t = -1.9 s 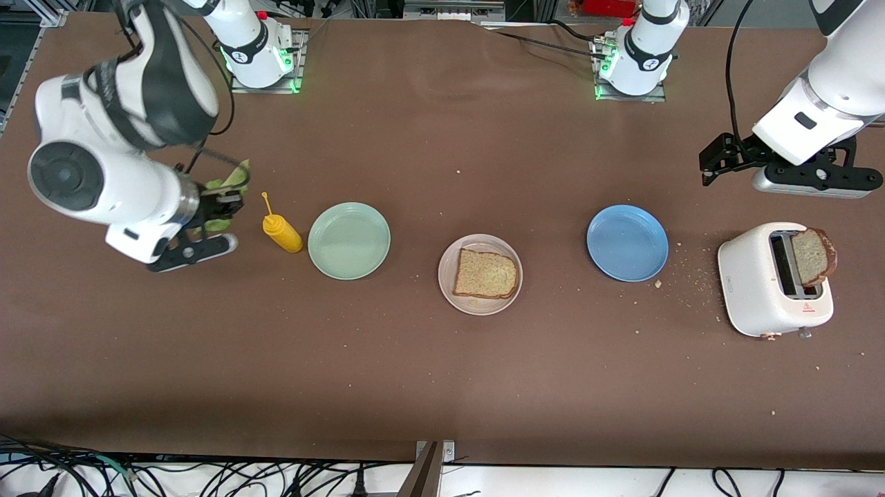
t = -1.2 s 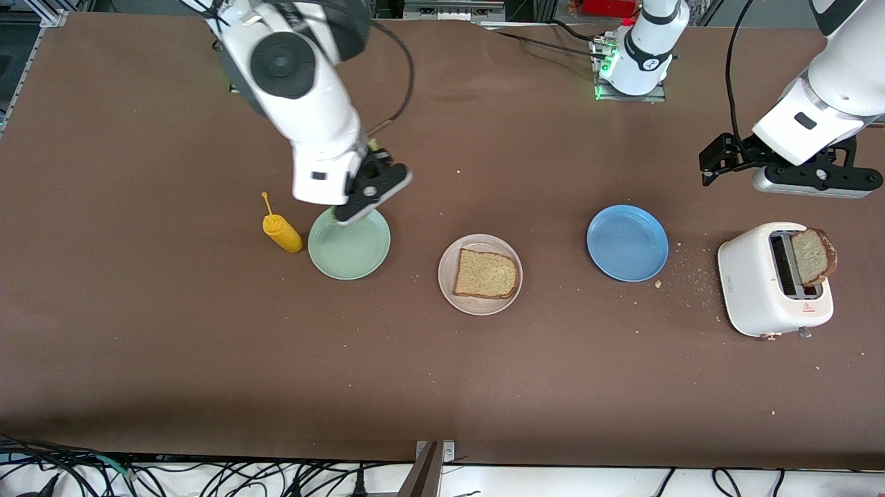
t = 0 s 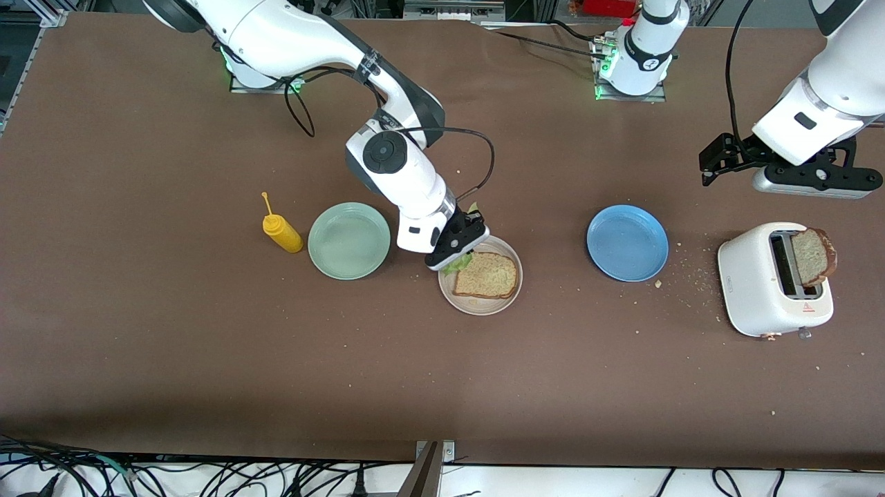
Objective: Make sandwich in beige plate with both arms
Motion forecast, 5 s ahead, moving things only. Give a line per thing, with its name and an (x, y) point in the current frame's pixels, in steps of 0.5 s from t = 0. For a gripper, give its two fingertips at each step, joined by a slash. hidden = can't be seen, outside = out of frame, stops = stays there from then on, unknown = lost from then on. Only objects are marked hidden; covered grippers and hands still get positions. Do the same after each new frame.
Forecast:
green lettuce leaf: (458, 243) (466, 257) (471, 266) (475, 272) stops
robot's left gripper: (706, 180)/(764, 185) (706, 180)/(764, 185) (706, 180)/(764, 185) (706, 180)/(764, 185) (706, 180)/(764, 185) (706, 180)/(764, 185) (706, 180)/(764, 185) (704, 187)/(761, 192) (709, 187)/(765, 192) (729, 191)/(785, 193) (770, 226)/(818, 220)
robot's right gripper: (467, 252)/(468, 251) (476, 262)/(477, 262) (483, 274)/(484, 273) (479, 281)/(491, 272) (460, 285)/(492, 260) (382, 250)/(419, 230) (263, 222)/(306, 206) (178, 224)/(224, 212) (128, 213)/(180, 205) (98, 204)/(155, 200) (82, 186)/(141, 183)

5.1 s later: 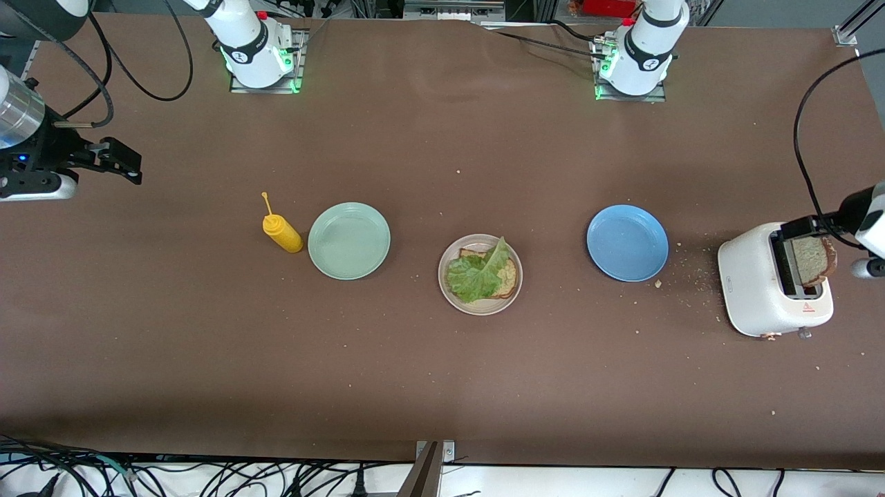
slice of bread: (810, 258) (810, 258) (809, 258) (810, 258) (820, 259) (811, 249) (743, 238) (644, 235) (553, 239) (520, 249) (489, 261)
robot's left gripper: (781, 237)/(831, 231) (807, 253)/(857, 251) (807, 261)/(849, 259) (819, 262)/(826, 261) (838, 262)/(843, 262) (844, 245)/(849, 246) (758, 232)/(763, 233) (651, 227)/(655, 228) (562, 240)/(565, 240) (513, 252)/(515, 252) (493, 269)/(495, 269)

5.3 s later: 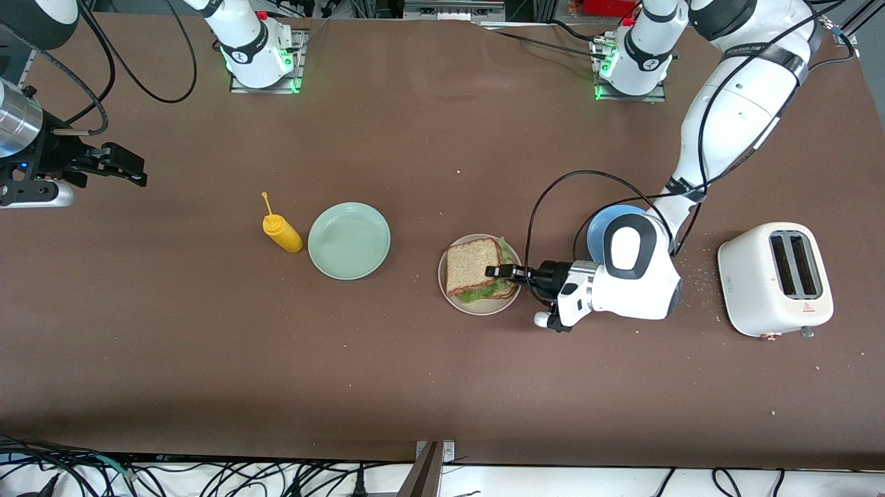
robot's left gripper: (487, 270)/(489, 271) (495, 274)/(508, 282) (503, 274)/(522, 289) (520, 274)/(544, 296) (564, 265)/(597, 290) (627, 249)/(671, 273) (669, 223)/(723, 242) (685, 206)/(742, 219) (693, 186)/(750, 195) (702, 183)/(758, 190) (703, 180)/(758, 186)

